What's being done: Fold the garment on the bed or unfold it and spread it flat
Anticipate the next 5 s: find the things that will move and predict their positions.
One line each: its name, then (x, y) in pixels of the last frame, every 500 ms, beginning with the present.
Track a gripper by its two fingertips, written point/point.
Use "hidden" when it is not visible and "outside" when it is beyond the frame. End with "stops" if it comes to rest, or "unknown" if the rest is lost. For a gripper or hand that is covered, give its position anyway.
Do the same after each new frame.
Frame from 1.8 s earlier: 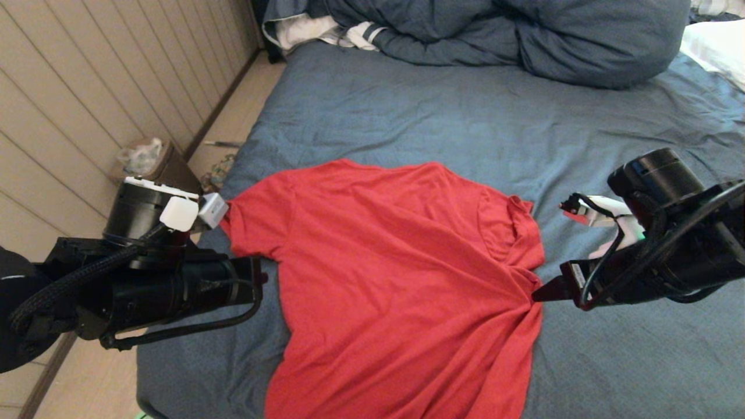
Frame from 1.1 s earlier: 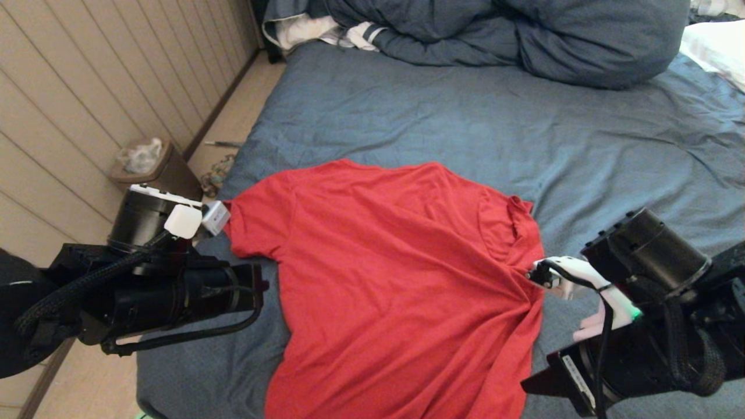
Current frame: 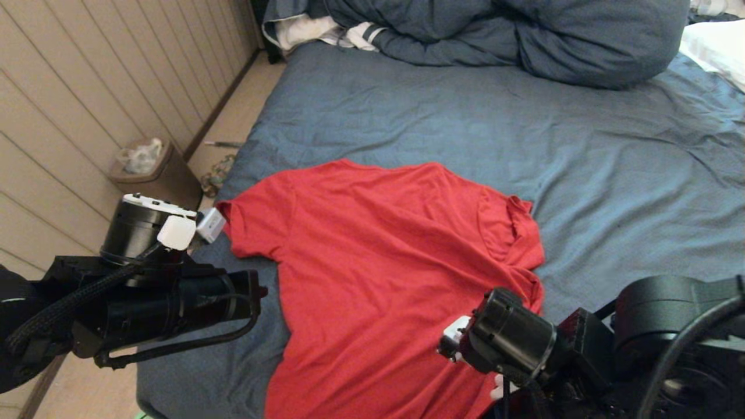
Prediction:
robot's left gripper: (264, 291)/(265, 291) (263, 292)/(264, 291) (262, 287)/(263, 287) (262, 288)/(263, 288) (263, 286)/(264, 286) (264, 287)/(264, 287) (266, 288)/(267, 288) (267, 289)/(268, 288) (267, 288)/(268, 288) (263, 267)/(264, 267) (264, 202)/(265, 202)
robot's right gripper: outside/(501, 409) outside/(498, 398) outside/(491, 411) outside/(489, 418) (455, 416)/(456, 414) (443, 410)/(444, 409) outside outside outside (563, 410)/(565, 408) (520, 246)/(522, 245)

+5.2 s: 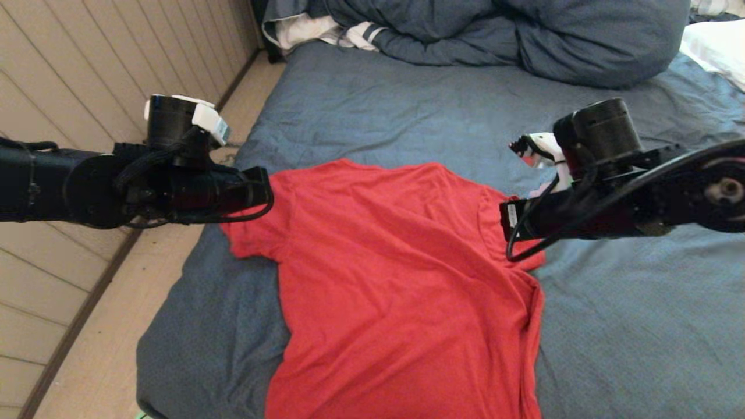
robot's left gripper: (268, 196)/(268, 195) (254, 203)/(255, 202) (194, 203)/(195, 203) (163, 201)/(163, 201) (175, 182)/(176, 181) (229, 192)/(230, 192) (249, 203)/(250, 202) stops
robot's right gripper: (500, 222)/(502, 222) (478, 222)/(480, 221) (497, 234)/(499, 234) (509, 238)/(510, 238) (510, 227)/(512, 227) (521, 207)/(523, 207) (522, 214)/(530, 213) (513, 224)/(549, 223) (511, 239)/(535, 239) (527, 234)/(530, 234) (557, 219)/(560, 219)

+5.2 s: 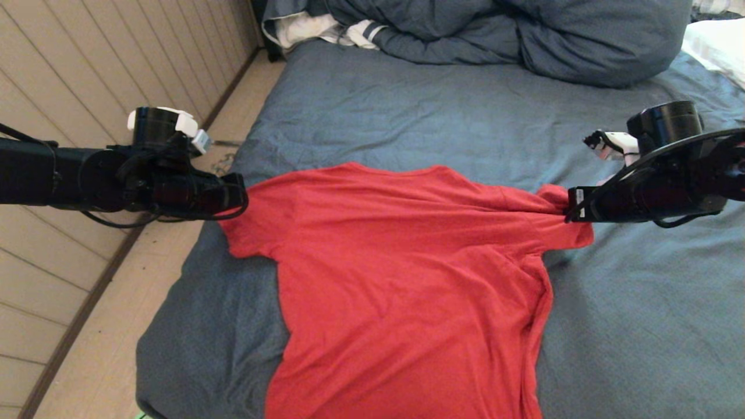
robot's left gripper: (244, 201)/(245, 201) (242, 199)/(242, 199) (243, 197)/(243, 197) (242, 192)/(242, 192) (240, 191)/(241, 191) (236, 183)/(237, 183) (220, 162)/(220, 162) (181, 153)/(182, 153) (8, 186)/(9, 186) outside outside
robot's right gripper: (563, 213)/(566, 213) (568, 197)/(570, 197) (557, 184)/(559, 184) (553, 172)/(556, 171) (542, 178)/(558, 176) (539, 173)/(578, 170) (551, 159)/(593, 157) (598, 167)/(600, 166) (712, 217)/(715, 217) outside outside

